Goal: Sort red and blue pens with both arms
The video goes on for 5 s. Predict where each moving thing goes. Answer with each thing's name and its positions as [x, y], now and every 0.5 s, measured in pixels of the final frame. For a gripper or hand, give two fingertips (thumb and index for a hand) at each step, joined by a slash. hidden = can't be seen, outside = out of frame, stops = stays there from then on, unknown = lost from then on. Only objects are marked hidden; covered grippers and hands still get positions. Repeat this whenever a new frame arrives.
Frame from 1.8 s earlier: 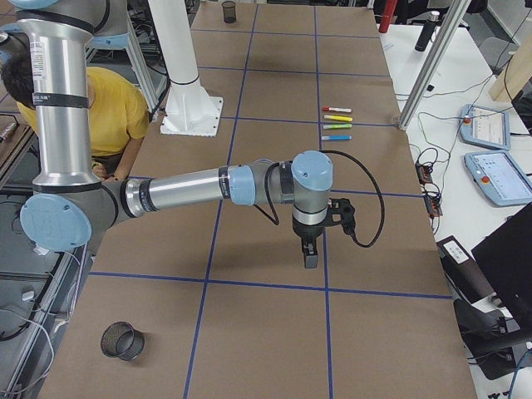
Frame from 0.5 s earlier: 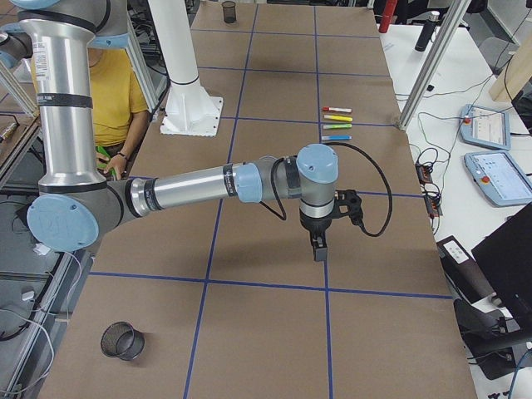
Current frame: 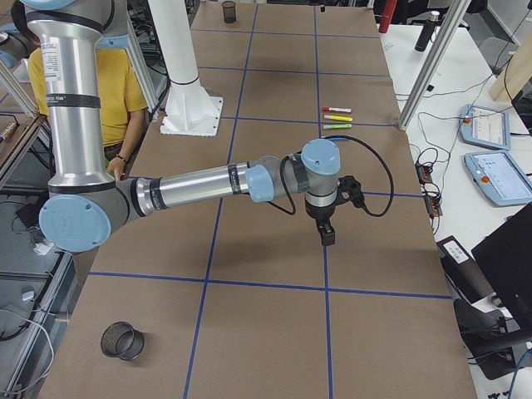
red and white pen: [337, 110] [337, 110] [337, 110] [337, 110] [337, 110] [337, 110] [337, 110] [337, 110] [337, 110] [337, 110] [332, 96]
left gripper: [328, 245]/[328, 240] [330, 233]/[330, 228] [331, 221]/[331, 216] stops
right gripper: [322, 12]/[322, 8] [323, 35]/[323, 32] [324, 59]/[324, 55] [325, 76]/[325, 72] [326, 91]/[326, 87] [326, 105]/[326, 101] [325, 109]/[325, 104] [323, 111]/[323, 106] [324, 111]/[324, 107] [324, 111]/[324, 107] [318, 98]/[318, 94]
hand on the left: outside outside [80, 137]/[80, 145] [73, 110]/[72, 113] [65, 78]/[63, 74] [60, 58]/[57, 50] [73, 114]/[71, 115] [83, 156]/[82, 165] stops

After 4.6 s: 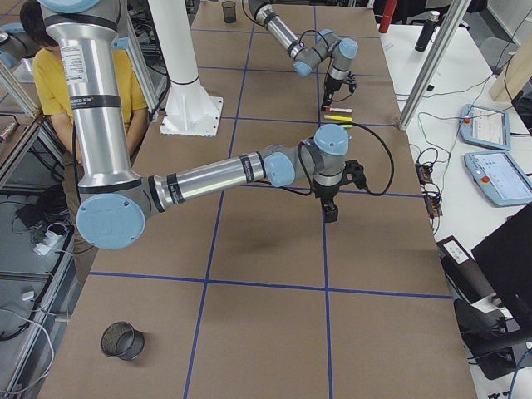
red and white pen: [337, 110] [331, 93] [324, 77] [320, 66] hidden hidden hidden hidden hidden hidden hidden
right gripper: [324, 111]/[324, 107] [317, 95]/[317, 91] [310, 79]/[310, 75] [305, 67]/[305, 64] outside outside outside outside outside outside outside

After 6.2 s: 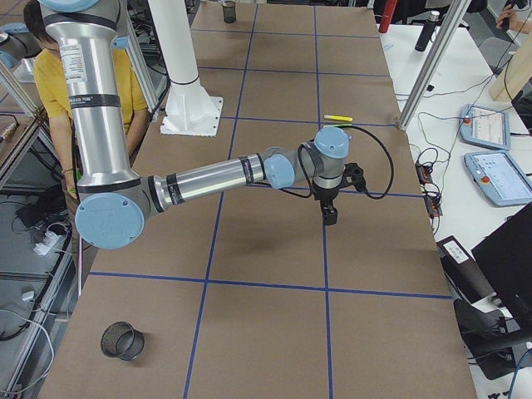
red and white pen: [225, 3] [227, 8] [229, 11] stops
reacher stick with green handle: [80, 239] [80, 239] [80, 239] [80, 237] [80, 236] [79, 235] [77, 235] [74, 235] stops
left gripper: [331, 224]/[331, 219] [331, 224]/[331, 219] [331, 224]/[331, 219] [331, 224]/[331, 219] [331, 224]/[331, 219] [331, 224]/[331, 219] [331, 220]/[331, 215] [333, 205]/[333, 200] [334, 188]/[334, 183] [331, 165]/[331, 160] [327, 142]/[327, 137]
hand on the left: [78, 189]/[76, 199] [79, 189]/[77, 199] [79, 189]/[77, 199] [78, 189]/[77, 199] [77, 186]/[76, 196] [76, 181]/[74, 191] [74, 177]/[71, 187] [69, 176]/[66, 186] [64, 175]/[61, 185] stops

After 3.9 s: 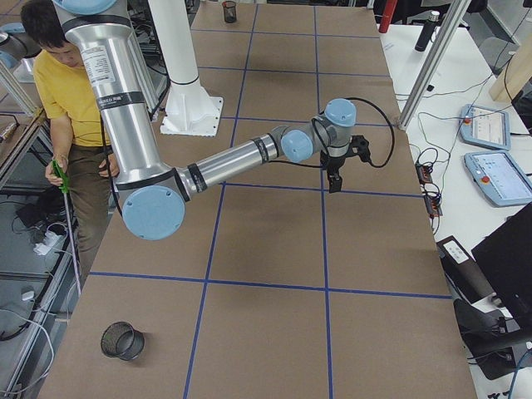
left gripper: [335, 192]/[335, 187] [332, 169]/[332, 164] [328, 146]/[328, 141] [326, 141]/[326, 136] stops
hand on the left: [64, 175]/[61, 185] [63, 175]/[61, 185] [62, 175]/[61, 185] [64, 175]/[62, 185] [65, 175]/[63, 185] [66, 175]/[65, 185] [76, 178]/[73, 188] [80, 176]/[76, 186] stops

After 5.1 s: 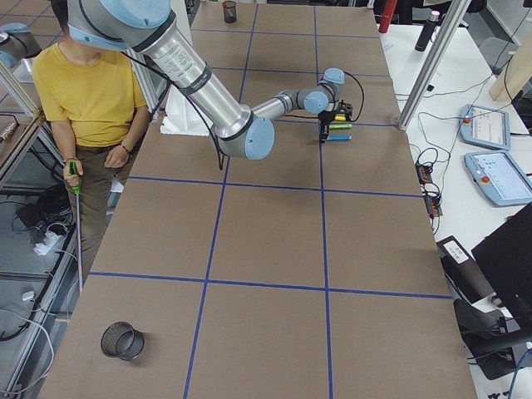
blue pen: [336, 138] [336, 138] [337, 136] [341, 130] [341, 128] [338, 131] [331, 151] [323, 173] [304, 206] [253, 253] [206, 276]
reacher stick with green handle: [78, 235] [78, 235] [78, 235] [78, 235] [76, 236] [71, 236] [56, 238] [40, 240] [70, 214] [110, 167] [120, 157]
left gripper: [322, 143]/[322, 137] [322, 142]/[322, 137] [324, 139]/[324, 135] [326, 132]/[326, 128] [325, 130]/[325, 126] [320, 133]/[320, 130] [312, 154]/[312, 151] [303, 178]/[303, 174] [282, 211]/[282, 206] [227, 256]/[229, 251] [185, 272]/[186, 267]
hand on the left: [81, 175]/[77, 185] [81, 175]/[77, 185] [81, 175]/[76, 185] [81, 175]/[76, 185] [76, 175]/[72, 185] [67, 175]/[63, 185] [57, 168]/[52, 177] [47, 159]/[41, 167] [54, 138]/[53, 147] [88, 118]/[92, 129] [101, 121]/[106, 131]
hand on the right: [106, 161]/[106, 167] [107, 162]/[106, 168] [107, 162]/[106, 168] [107, 162]/[106, 168] [107, 162]/[106, 168] [107, 162]/[106, 168] outside outside outside [111, 156]/[114, 165] [117, 158]/[119, 166]

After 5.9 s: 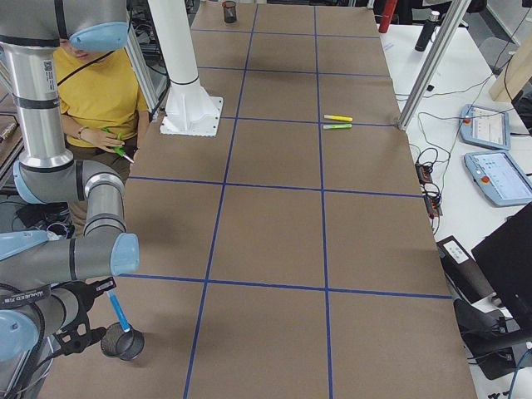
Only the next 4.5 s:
blue pen: [118, 310] [115, 315] [112, 321] [112, 327] [119, 336] [123, 341] stops
left gripper: [112, 288]/[111, 283] [108, 296]/[107, 290] [104, 303]/[103, 297] [101, 309]/[99, 303] [99, 314]/[97, 306] [106, 323]/[105, 316] [129, 340]/[126, 334] [168, 349]/[166, 343] [224, 351]/[223, 345] [260, 352]/[259, 346]

